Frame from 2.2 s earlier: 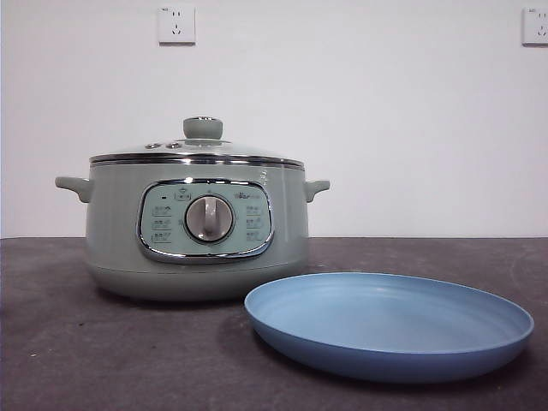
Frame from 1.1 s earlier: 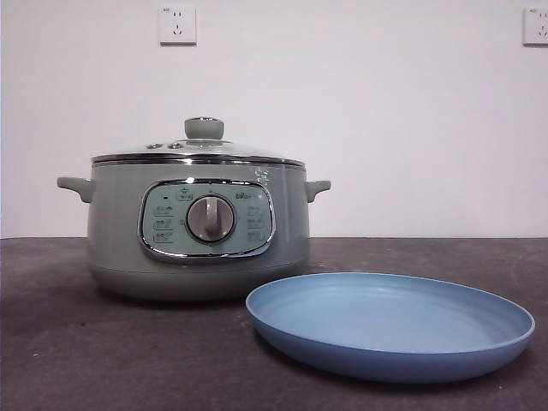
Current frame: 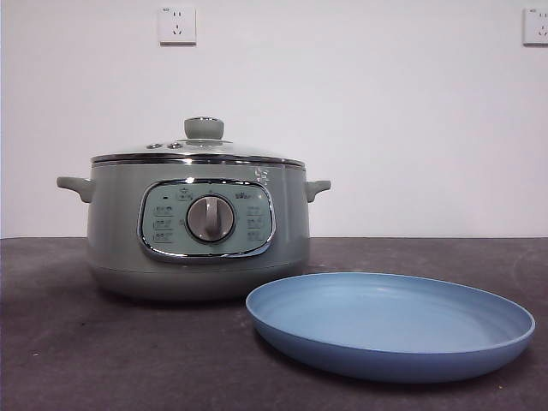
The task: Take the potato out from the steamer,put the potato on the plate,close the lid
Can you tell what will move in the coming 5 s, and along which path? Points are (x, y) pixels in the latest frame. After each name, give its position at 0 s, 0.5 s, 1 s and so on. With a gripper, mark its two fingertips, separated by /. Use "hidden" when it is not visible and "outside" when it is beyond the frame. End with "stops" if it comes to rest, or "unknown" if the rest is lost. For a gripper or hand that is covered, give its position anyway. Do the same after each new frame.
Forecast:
glass lid with knob: (198, 150) (198, 150) (198, 150) (198, 150) (198, 150) (188, 125) (122, 34) hidden hidden hidden hidden
left gripper: outside (72, 7)/(107, 0) (150, 64)/(198, 34) (178, 114)/(228, 96) (190, 139)/(235, 130) (185, 109)/(216, 103) outside outside outside outside outside
right gripper: outside outside outside outside outside outside (374, 0)/(424, 28) (229, 38)/(289, 90) (189, 117)/(250, 150) (178, 198)/(238, 206) (182, 216)/(232, 219)

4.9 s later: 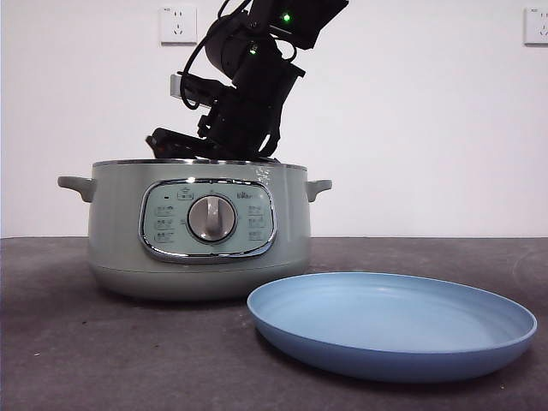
glass lid with knob: hidden hidden hidden hidden hidden hidden (94, 0) (155, 37) (181, 109) (196, 144) (200, 150)
orange-brown potato: hidden hidden (315, 18) (368, 92) (379, 230) (393, 294) (396, 300) (391, 297) stops
left gripper: outside outside outside outside outside outside outside (150, 11)/(183, 3) (177, 89)/(209, 82) (193, 129)/(223, 124) (179, 101)/(217, 88)
right gripper: (180, 219)/(233, 223) (216, 129)/(257, 130) (285, 12)/(335, 12) (326, 86)/(388, 86) (336, 227)/(401, 223) (349, 292)/(409, 285) (345, 299)/(423, 295) (341, 216)/(427, 228) (402, 57)/(478, 70) (446, 0)/(513, 6) (447, 0)/(509, 7)

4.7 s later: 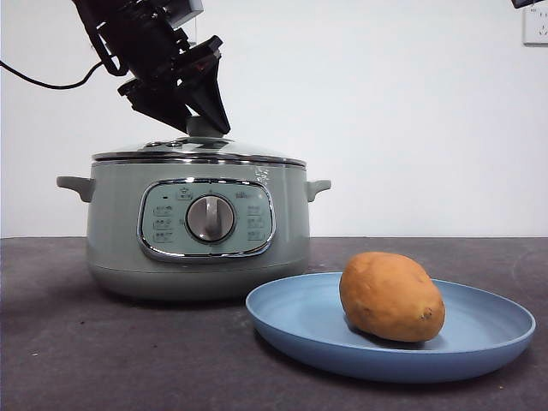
left gripper: (197, 136)/(227, 132) (168, 78)/(210, 61) (145, 32)/(197, 4) outside outside outside outside outside outside outside outside
right gripper: (450, 0)/(515, 6) (445, 0)/(505, 8) (444, 0)/(499, 19) outside outside outside outside outside outside outside outside

